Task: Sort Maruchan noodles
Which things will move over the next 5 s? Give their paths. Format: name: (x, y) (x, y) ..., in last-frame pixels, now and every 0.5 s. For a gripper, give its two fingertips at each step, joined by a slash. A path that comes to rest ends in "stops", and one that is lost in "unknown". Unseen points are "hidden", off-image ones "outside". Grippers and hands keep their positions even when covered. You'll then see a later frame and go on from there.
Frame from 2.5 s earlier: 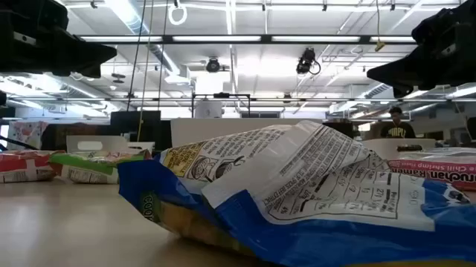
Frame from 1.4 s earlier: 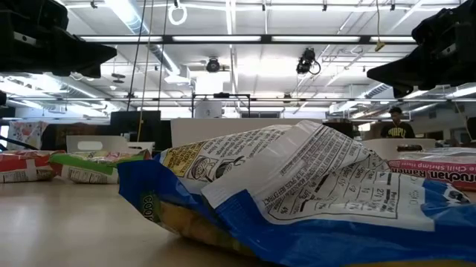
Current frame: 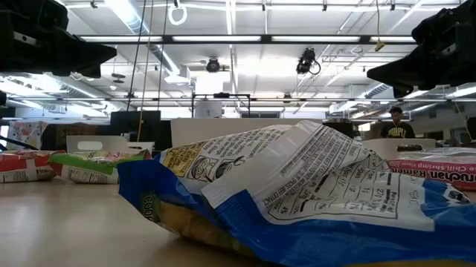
pink and green lime chili shrimp ramen packet: (443, 168) (443, 168) (443, 168) (443, 168) (443, 168) (443, 168) (443, 168) (443, 168) (442, 169) (407, 123) (350, 46)
robot's right gripper: (366, 76)/(365, 77) (366, 76)/(365, 77) (366, 76)/(365, 76) (366, 68)/(365, 69) (373, 93)/(371, 94) (450, 137)/(447, 135) (473, 164)/(456, 155) (463, 149)/(441, 147) (450, 185)/(435, 170) (420, 134)/(420, 134) (343, 22)/(343, 22)

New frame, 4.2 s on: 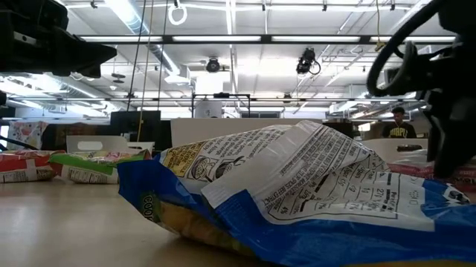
pink and green lime chili shrimp ramen packet: (442, 170) (384, 92) (363, 64) (395, 109) (428, 153) (431, 163) (428, 163) (428, 163) (429, 164) (435, 167) (452, 169)
robot's right gripper: (442, 176)/(437, 169) (388, 98)/(388, 98) outside (454, 40)/(452, 40) (447, 145)/(445, 144) (455, 143)/(446, 144) (418, 124)/(396, 116) outside/(469, 147) (456, 143)/(430, 138) (459, 177)/(440, 168) (462, 120)/(450, 116)

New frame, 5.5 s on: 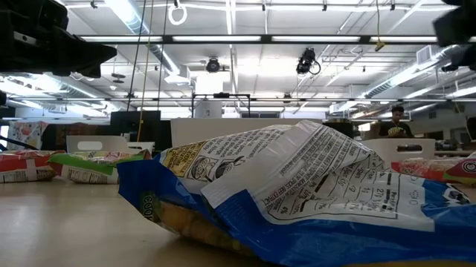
pink and green lime chili shrimp ramen packet: (470, 171) (470, 171) (460, 151) (435, 102) (355, 97) (275, 91) (210, 88) (209, 92) (208, 95) (208, 97) (210, 101)
robot's left gripper: (115, 52)/(114, 52) (115, 52)/(114, 52) (115, 52)/(114, 52) (115, 52)/(114, 52) (115, 52)/(114, 52) (115, 52)/(114, 52) (115, 52)/(114, 52) (115, 52)/(114, 52) (115, 52)/(114, 52) (115, 45)/(114, 45) (120, 36)/(119, 36)
robot's right gripper: outside outside outside (439, 55)/(439, 55) outside (224, 58)/(225, 58) (215, 77)/(215, 78) (213, 79)/(213, 79) (210, 79)/(210, 79) (210, 79)/(210, 80) (213, 87)/(214, 87)

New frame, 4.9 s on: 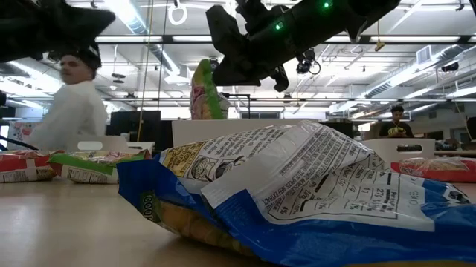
pink and green lime chili shrimp ramen packet: (209, 99) (213, 109) (214, 117) (215, 120) (218, 122) (217, 128) (216, 133) (225, 128) (230, 126) (228, 128) (227, 129)
white plastic bin: (247, 151) (248, 151) (249, 151) (257, 151) (266, 151) (269, 151) (271, 151) (279, 149) (284, 148) stops
robot's left gripper: (115, 21)/(115, 20) (132, 84)/(132, 84) (177, 127)/(177, 127) (199, 130)/(198, 130) (190, 124)/(189, 124) (202, 153)/(202, 153) (204, 151)/(204, 151) (207, 148)/(208, 148) (207, 129)/(207, 129) (154, 98)/(153, 98) (118, 121)/(117, 122)
robot's right gripper: (212, 83)/(212, 83) (215, 90)/(215, 90) (217, 94)/(218, 94) (219, 96)/(219, 96) (221, 100)/(221, 100) (216, 111)/(221, 114) (250, 98)/(257, 103) (247, 161)/(253, 162) (243, 158)/(250, 162) (254, 129)/(261, 133) (241, 56)/(248, 65)

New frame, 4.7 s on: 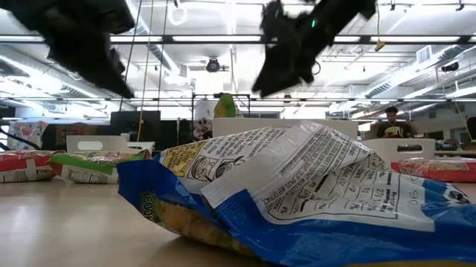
pink and green lime chili shrimp ramen packet: (100, 167) (100, 167) (95, 169) (54, 174) (56, 174) (76, 174) (79, 174) (77, 175) (75, 176) (74, 175) (82, 170)
robot's left gripper: (124, 100)/(124, 100) (119, 137)/(118, 138) (94, 168)/(94, 168) (36, 127)/(33, 127) outside (99, 135)/(93, 133) (131, 173)/(129, 174) (16, 194)/(10, 194) (22, 184)/(17, 183) (46, 183)/(41, 182) (52, 161)/(47, 160)
robot's right gripper: (253, 88)/(261, 94) (240, 51)/(246, 62) outside outside outside/(237, 24) outside/(229, 37) outside/(230, 29) outside/(226, 34) (111, 38)/(142, 68) (13, 52)/(76, 66) (80, 145)/(122, 135)

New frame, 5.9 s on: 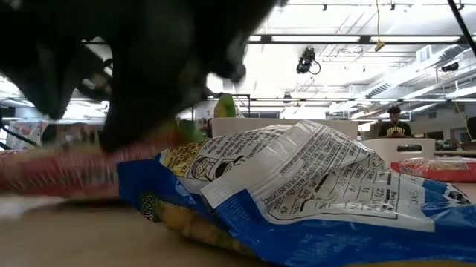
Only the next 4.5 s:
pink and green lime chili shrimp ramen packet: (227, 129) (227, 129) (227, 129) (227, 129) (222, 128) (214, 126) (206, 124) (192, 125) (174, 129) (164, 131)
pink and green lime chili shrimp ramen packet: (97, 160) (152, 31) (214, 37) (275, 44) (292, 57) (280, 75) (269, 94) (245, 106) (214, 114) (195, 119)
white plastic bin: (284, 151) (284, 151) (284, 151) (284, 151) (283, 148) (282, 145) (280, 141) (267, 140) (245, 142) (232, 142)
blue and white ramen packet: (305, 199) (305, 199) (305, 199) (305, 199) (304, 199) (303, 200) (302, 200) (292, 201) (278, 203) (269, 204)
robot's left gripper: (58, 113)/(52, 111) (94, 72)/(90, 70) (108, 72)/(105, 70) (143, 88)/(142, 87) (180, 106)/(180, 105) (193, 124)/(193, 124) (229, 145)/(229, 145) (232, 144)/(233, 144) (197, 145)/(197, 145) (198, 143)/(198, 144)
robot's right gripper: (118, 130)/(122, 129) (182, 1)/(182, 1) outside (296, 33)/(294, 33) (316, 72)/(314, 73) (306, 99)/(304, 101) (275, 82)/(273, 84) (227, 84)/(226, 86) (208, 118)/(207, 119) (207, 110)/(204, 112)

